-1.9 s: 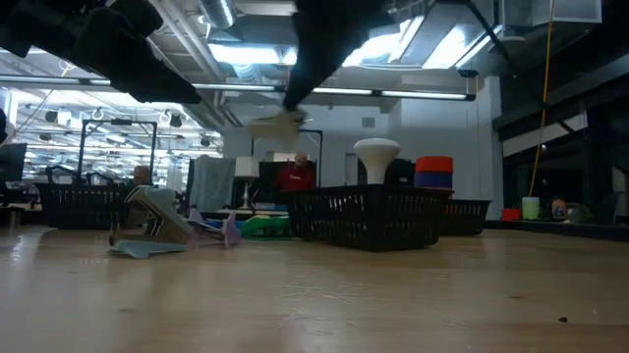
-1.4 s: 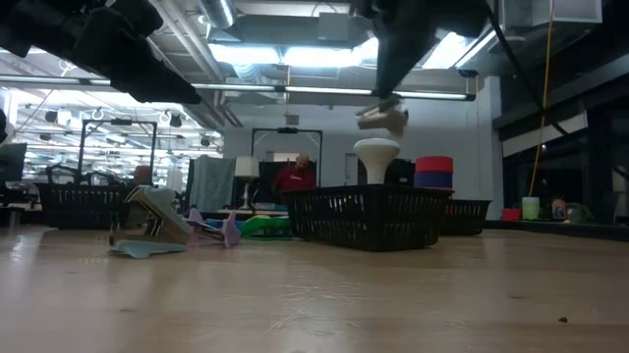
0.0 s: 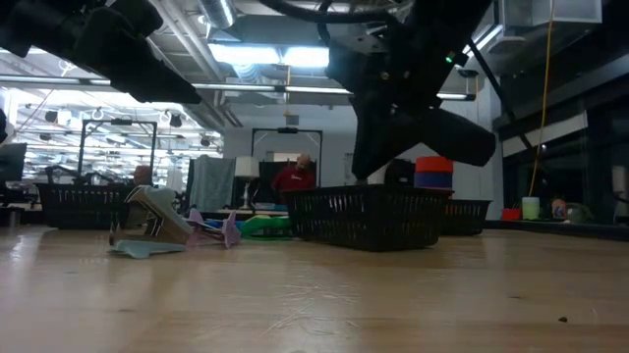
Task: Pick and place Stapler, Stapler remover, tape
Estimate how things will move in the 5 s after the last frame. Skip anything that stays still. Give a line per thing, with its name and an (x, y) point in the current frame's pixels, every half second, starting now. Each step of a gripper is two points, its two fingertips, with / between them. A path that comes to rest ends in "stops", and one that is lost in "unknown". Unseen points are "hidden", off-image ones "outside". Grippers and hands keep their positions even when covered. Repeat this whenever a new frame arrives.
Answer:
purple staple remover: (212, 229) (212, 229) (212, 229) (212, 229) (212, 229) (212, 229) (212, 229) (220, 229) (226, 229) (240, 204) (264, 162)
robot's right gripper: (358, 161)/(354, 157) (350, 154)/(342, 144) (313, 104)/(312, 101) (234, 90)/(238, 92) (213, 135)/(214, 132) (242, 183)/(234, 174) (236, 198)/(225, 186) (236, 205)/(229, 197) (221, 206)/(221, 206) (216, 157)/(216, 157) (231, 95)/(231, 95)

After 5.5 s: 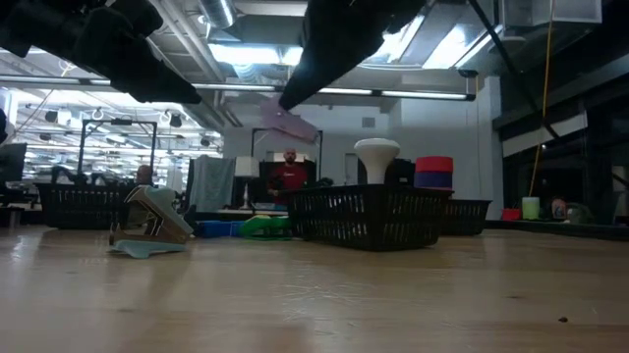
purple staple remover: (287, 120) (321, 137) (356, 155) (345, 175) (335, 182) hidden hidden hidden hidden hidden hidden
robot's right gripper: (285, 88)/(285, 88) (338, 111)/(338, 111) (351, 125)/(351, 125) (341, 155)/(341, 155) (327, 159)/(328, 159) (320, 159)/(328, 159) (269, 122)/(280, 125) (245, 122)/(256, 124) (197, 137)/(198, 128) (194, 168)/(190, 155) (195, 194)/(189, 180)

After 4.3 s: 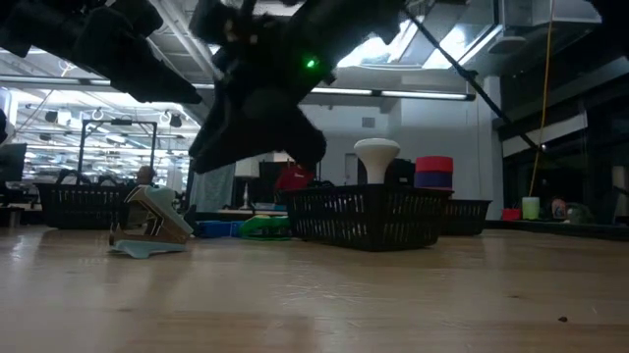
dark gray staple remover: (181, 223) (181, 223) (181, 223) (181, 223) (183, 219) (169, 197) (175, 131) (254, 123) (330, 119) (343, 122) (355, 126)
robot's right gripper: (194, 151)/(191, 139) (193, 193)/(188, 178) (193, 210)/(187, 195) (191, 210)/(187, 198) (183, 203)/(183, 201) (167, 173)/(167, 173) (182, 101)/(182, 101) (275, 83)/(275, 83) (328, 91)/(328, 91) (342, 95)/(342, 95) (352, 98)/(352, 98)

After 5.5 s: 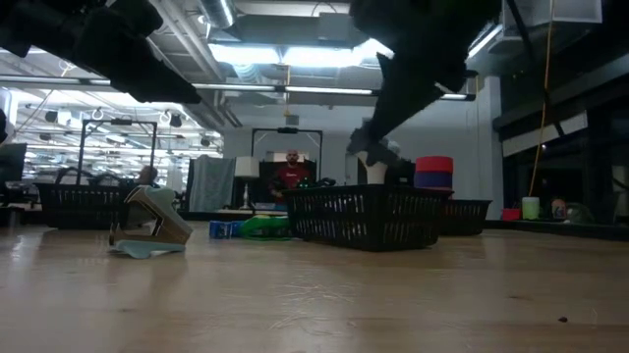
dark gray staple remover: (372, 147) (361, 177) hidden hidden hidden hidden hidden hidden hidden hidden hidden
light blue staple remover: (150, 224) (150, 224) (150, 224) (150, 224) (150, 224) (150, 224) (147, 224) (129, 224) (120, 224) stops
robot's right gripper: (372, 121)/(372, 121) (363, 154)/(363, 154) (360, 162)/(364, 162) (321, 108)/(327, 111) (242, 83)/(242, 85) (155, 116)/(157, 119) (166, 167)/(173, 161) (151, 182)/(159, 175) (145, 176)/(152, 169) (132, 166)/(141, 158) (117, 165)/(135, 151)

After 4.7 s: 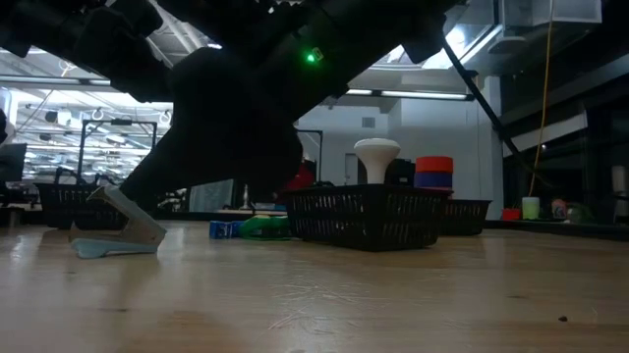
light blue staple remover: (118, 224) (118, 224) (115, 223) (102, 220) (120, 190) (221, 153) (300, 160) (336, 193) (343, 199) (343, 199) (360, 199)
black plastic basket: (367, 217) (367, 217) (367, 217) (367, 217) (367, 217) (367, 217) (367, 217) (367, 217) (367, 217) (367, 217) (384, 217)
robot's right gripper: (126, 164)/(140, 153) (112, 165)/(129, 153) (119, 181)/(132, 172) (118, 167)/(121, 166) (133, 156)/(134, 156) (243, 107)/(243, 107) (341, 124)/(341, 125) (347, 137)/(349, 136) (321, 106)/(329, 106) (257, 143)/(267, 142) (271, 183)/(280, 181)

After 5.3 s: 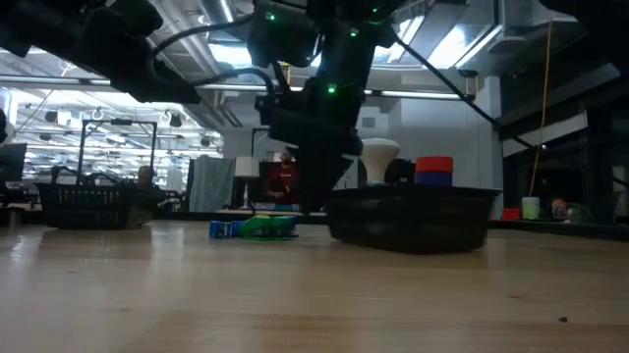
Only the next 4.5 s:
light blue staple remover: (385, 200) (473, 201) (490, 200) (508, 200) (522, 199) stops
black plastic basket: (410, 219) (502, 223) (521, 223) (539, 224) (554, 225) stops
robot's left gripper: (199, 100)/(194, 93) (199, 100)/(194, 93) (199, 100)/(194, 93) (199, 100)/(194, 93) (199, 100)/(194, 93) (199, 100)/(194, 93) (201, 96)/(199, 79) (196, 104)/(192, 92) (166, 126)/(166, 124) (136, 171)/(136, 181)
robot's right gripper: (305, 199)/(312, 196) (389, 201)/(390, 195) (434, 174)/(432, 167) (286, 99)/(295, 98) (303, 105)/(302, 104) (413, 36)/(402, 45) (468, 47)/(459, 64) (475, 83)/(470, 102) stops

